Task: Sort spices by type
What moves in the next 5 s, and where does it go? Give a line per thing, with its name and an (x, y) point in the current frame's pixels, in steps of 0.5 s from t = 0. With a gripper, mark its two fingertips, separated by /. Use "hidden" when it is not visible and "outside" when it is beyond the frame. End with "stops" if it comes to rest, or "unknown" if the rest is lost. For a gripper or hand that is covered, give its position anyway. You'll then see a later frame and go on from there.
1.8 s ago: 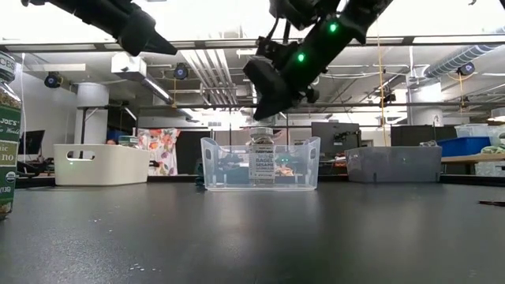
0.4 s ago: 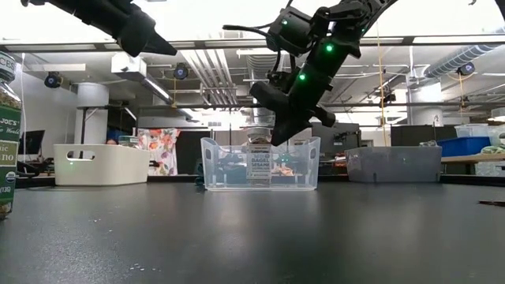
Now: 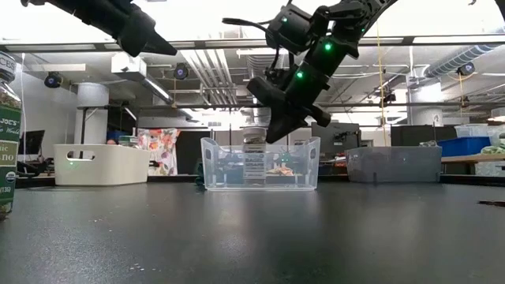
everything bagel seasoning jar: (255, 156) (254, 156) (248, 157) (239, 157) (236, 158) stops
left gripper: (175, 54)/(177, 50) (175, 54)/(177, 50) (175, 54)/(177, 50) (175, 54)/(177, 51) (175, 54)/(177, 51) (175, 54)/(177, 51) (179, 53)/(181, 49) (181, 51)/(182, 48) (181, 50)/(183, 47) (172, 43)/(174, 39) (161, 34)/(162, 30)
right gripper: (268, 143)/(271, 142) (271, 144)/(274, 144) (262, 149)/(264, 148) (253, 150)/(256, 149) (249, 150)/(252, 148) (261, 132)/(264, 131) (298, 91)/(302, 90) (428, 83)/(433, 81) (496, 121)/(497, 118) (503, 149)/(503, 148) (503, 173)/(503, 172)

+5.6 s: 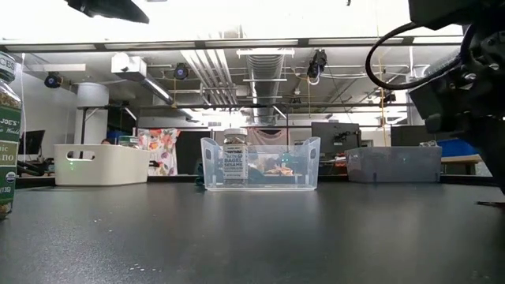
orange taco seasoning packet: (495, 204) (490, 204) (488, 204) (486, 203) (485, 203) (483, 203) (482, 203) (477, 201) (469, 197) (390, 137) (335, 92)
left gripper: (148, 23)/(148, 20) (148, 24)/(149, 20) (148, 24)/(149, 21) (148, 24)/(149, 21) (148, 24)/(149, 21) (148, 24)/(149, 21) (148, 24)/(149, 21) (148, 24)/(149, 21) (148, 24)/(149, 21) (165, 13)/(167, 9) (201, 19)/(197, 21)
right gripper: (503, 202)/(503, 202) (503, 201)/(503, 202) (503, 201)/(503, 201) (498, 193)/(503, 193) (488, 185)/(503, 183) (479, 176)/(503, 174) (476, 197)/(503, 197) (473, 196)/(503, 196) (472, 194)/(482, 194) (384, 122)/(389, 124) (336, 78)/(341, 80)

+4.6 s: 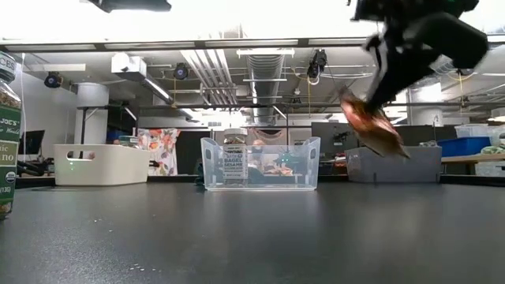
orange taco seasoning packet: (374, 125) (325, 84) (277, 44) (266, 43) (256, 42) (245, 37) (241, 27) (243, 23) (264, 41) (299, 73) (342, 104)
left gripper: (169, 10)/(170, 6) (209, 21)/(204, 24) (249, 32)/(238, 42) (248, 38)/(238, 45) (247, 43)/(238, 47) (239, 42)/(233, 45) (233, 30)/(229, 33) (234, 21)/(230, 25) (222, 35)/(221, 36) (207, 58)/(209, 54) (205, 61)/(207, 57)
right gripper: (366, 107)/(371, 110) (329, 70)/(333, 73) (292, 33)/(295, 35) (284, 28)/(287, 30) (276, 23)/(279, 26) (274, 11)/(277, 13) (279, 1)/(281, 1) (280, 0)/(282, 0) (288, 21)/(291, 22) (307, 56)/(310, 57) (345, 87)/(348, 87)

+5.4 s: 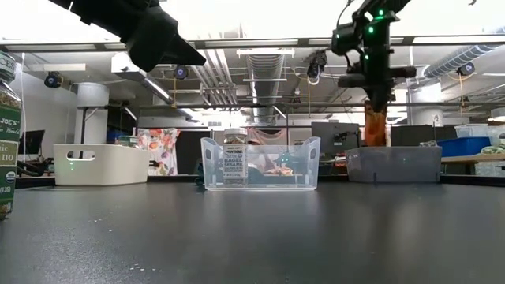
orange taco seasoning packet: (376, 129) (378, 149) (376, 157) (373, 157) stops
right gripper: (376, 111)/(379, 111) (378, 133)/(380, 133) (375, 142)/(378, 142) (372, 143)/(375, 143) (370, 144)/(373, 144) (368, 145)/(374, 144) (364, 142)/(376, 138) (351, 121)/(364, 118) (331, 77)/(342, 79) (320, 35)/(328, 41) (314, 31)/(322, 40)

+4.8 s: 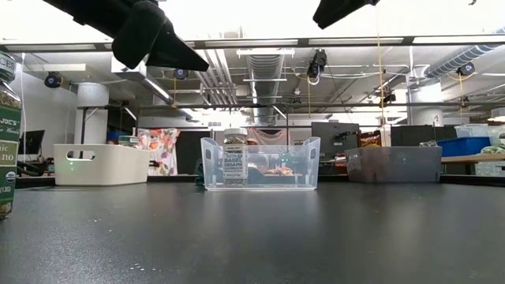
left gripper: (206, 70)/(209, 66) (206, 70)/(209, 66) (206, 70)/(209, 66) (199, 42)/(201, 37) outside outside outside outside outside outside outside
right gripper: (314, 20)/(322, 28) (315, 49)/(323, 57) (316, 78)/(324, 86) (329, 70)/(339, 74) (328, 72)/(339, 78) (330, 65)/(342, 71) (333, 57)/(345, 61) (333, 57)/(345, 59) (335, 62)/(347, 66) (336, 66)/(348, 70) (336, 67)/(347, 71)

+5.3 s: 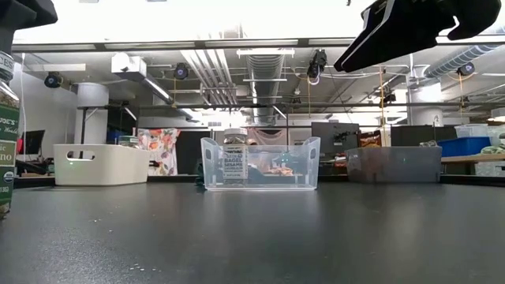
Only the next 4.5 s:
green-labelled oregano jar: (6, 136) (78, 73) (143, 22) (178, 21) (213, 21) (242, 21) (262, 26) (271, 20) (273, 13) (272, 14)
left gripper: (0, 83)/(3, 85) outside outside outside (200, 0)/(221, 0) (215, 0)/(233, 0) outside outside outside (259, 0)/(256, 0)
right gripper: (335, 68)/(347, 71) (324, 30)/(320, 35) (310, 0)/(293, 9) (285, 0)/(264, 20) (259, 0)/(236, 31) (228, 3)/(217, 34) (234, 14)/(228, 35) (253, 6)/(246, 25) (264, 0)/(254, 12) (264, 0)/(254, 13)

